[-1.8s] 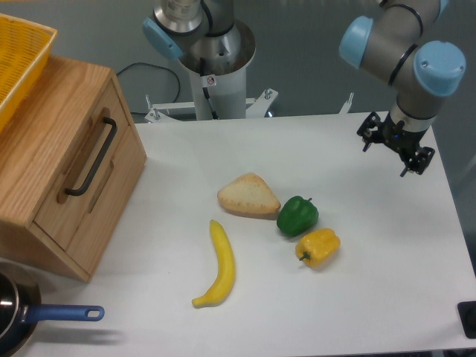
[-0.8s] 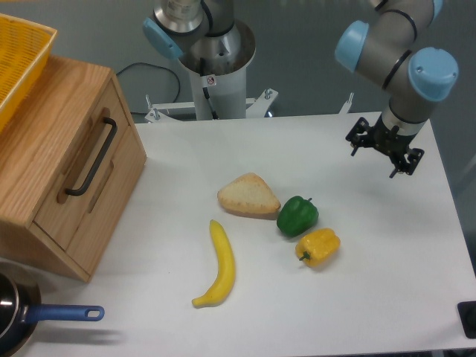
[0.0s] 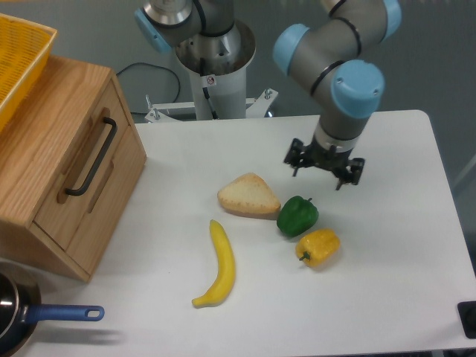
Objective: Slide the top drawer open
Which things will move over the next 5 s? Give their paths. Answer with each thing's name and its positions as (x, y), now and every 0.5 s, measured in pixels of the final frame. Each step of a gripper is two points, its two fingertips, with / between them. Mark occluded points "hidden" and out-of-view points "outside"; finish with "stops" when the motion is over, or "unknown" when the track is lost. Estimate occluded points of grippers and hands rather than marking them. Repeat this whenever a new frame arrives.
gripper: (336, 186)/(296, 174) (275, 189)/(235, 177) (220, 183)/(179, 169) (184, 176)/(141, 159) (155, 164)/(111, 146) (142, 163)/(98, 144) (139, 167)/(95, 148) (140, 169)/(96, 150) (140, 169)/(97, 151) stops

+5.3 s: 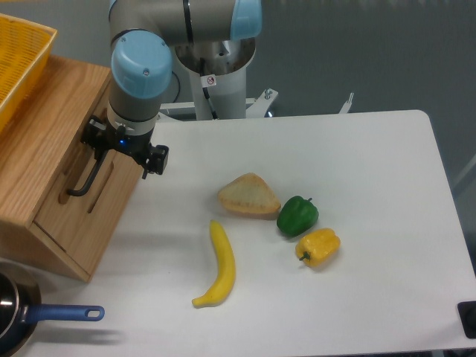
wooden drawer with black handle: (36, 158) (45, 160) (55, 163) (67, 166) (81, 169) (94, 173) (104, 176) (112, 178) (117, 179) stops
gripper: (143, 174)/(100, 156) (158, 174)/(116, 157) (165, 176)/(122, 159) (175, 176)/(133, 160) (193, 177)/(151, 161) (209, 177)/(167, 162) (218, 178)/(176, 162) (228, 178)/(185, 162) (235, 177)/(192, 162) (233, 174)/(190, 159) (230, 168)/(185, 154)

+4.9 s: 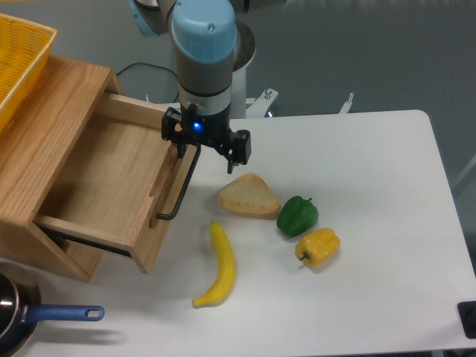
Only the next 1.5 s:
gripper: (225, 169)/(180, 154) (287, 167)/(238, 159) (352, 165)/(306, 158) (389, 176)/(350, 157)

